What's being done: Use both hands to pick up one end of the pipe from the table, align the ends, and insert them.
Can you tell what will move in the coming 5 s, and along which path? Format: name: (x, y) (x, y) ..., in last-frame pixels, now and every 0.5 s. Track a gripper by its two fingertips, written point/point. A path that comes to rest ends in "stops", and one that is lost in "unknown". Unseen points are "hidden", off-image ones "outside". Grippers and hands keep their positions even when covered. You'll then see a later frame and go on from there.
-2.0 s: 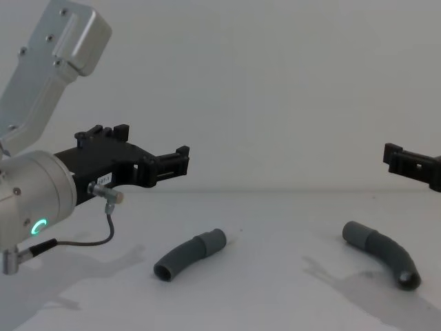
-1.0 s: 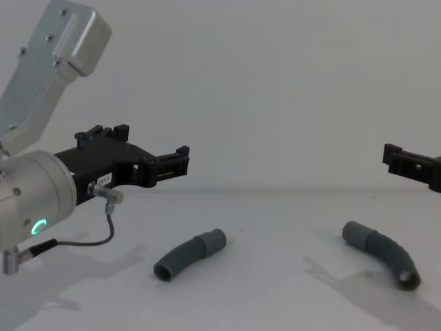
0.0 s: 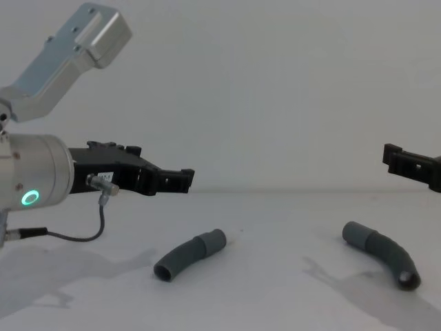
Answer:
left gripper: (189, 179)/(135, 154) (195, 201)/(149, 177) (205, 215)/(161, 192) (212, 229)/(171, 207) (216, 238)/(177, 218) (219, 244)/(182, 226) (221, 246)/(185, 229) (216, 244)/(194, 233) (209, 241)/(198, 234) stops
right gripper: (389, 154)/(440, 143) (389, 154)/(440, 143) (389, 154)/(440, 143) (389, 154)/(440, 143) (389, 154)/(440, 143) (389, 154)/(440, 143) (389, 154)/(440, 143) (389, 154)/(440, 143) (387, 155)/(440, 145) (379, 163)/(437, 152) (372, 178)/(425, 163)

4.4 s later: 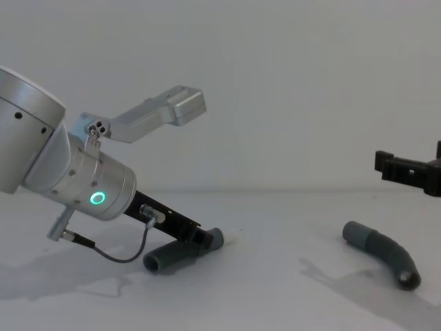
right gripper: (380, 161)/(440, 150) (373, 175)/(427, 161) (367, 189)/(415, 172) (362, 205)/(405, 184) (364, 224)/(404, 200) (360, 239)/(399, 214) (354, 248)/(392, 226) (352, 254)/(391, 234) (353, 257)/(393, 239) (355, 259)/(395, 242) (356, 261)/(396, 244)

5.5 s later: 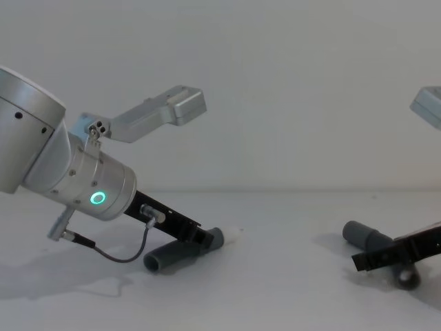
gray hose with white connector: (189, 248) (189, 248) (189, 248) (195, 239) (208, 217) (213, 202) (216, 188) (219, 175) (223, 170) (226, 171) (232, 173)
gray hose with socket end: (386, 251) (379, 252) (382, 255) (382, 247) (380, 222) (382, 210) (386, 201) (389, 192) (388, 194) (387, 197) (385, 197)
left gripper: (210, 241)/(198, 234) (210, 241)/(198, 234) (210, 241)/(198, 234) (215, 233)/(203, 226) (228, 213)/(215, 204) (232, 199)/(220, 188) (234, 186)/(223, 173) (236, 174)/(226, 158) (239, 169)/(231, 152) (241, 171)/(235, 152) (246, 173)/(241, 154)
right gripper: (357, 262)/(397, 246) (365, 260)/(390, 248) (371, 258)/(387, 249) (374, 247)/(386, 239) (371, 223)/(385, 215) (375, 213)/(388, 202) (382, 206)/(393, 191) (389, 199)/(398, 181) (387, 202)/(395, 183) (387, 206)/(391, 186) (384, 206)/(387, 186)

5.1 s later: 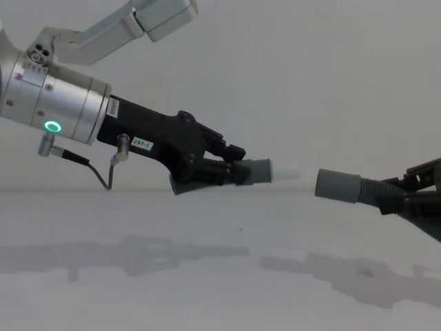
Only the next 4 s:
gray hose with white connector: (234, 174) (238, 173) (241, 173) (243, 175) (243, 177) (242, 179) (240, 180) stops
gray hose with socket end: (385, 197) (381, 197) (378, 194) (376, 190) (374, 187) stops
left gripper: (247, 174)/(243, 154) (252, 174)/(248, 154) (256, 175)/(251, 153) (259, 176)/(254, 154) (259, 177)/(255, 155) (258, 179)/(254, 157) (257, 180)/(253, 158) (256, 181)/(252, 159) (257, 183)/(255, 160)
right gripper: (383, 206)/(386, 186) (378, 205)/(382, 185) (374, 202)/(378, 183) (370, 198)/(374, 180) (367, 194)/(370, 177) (365, 192)/(367, 175) (365, 195)/(364, 175) stops

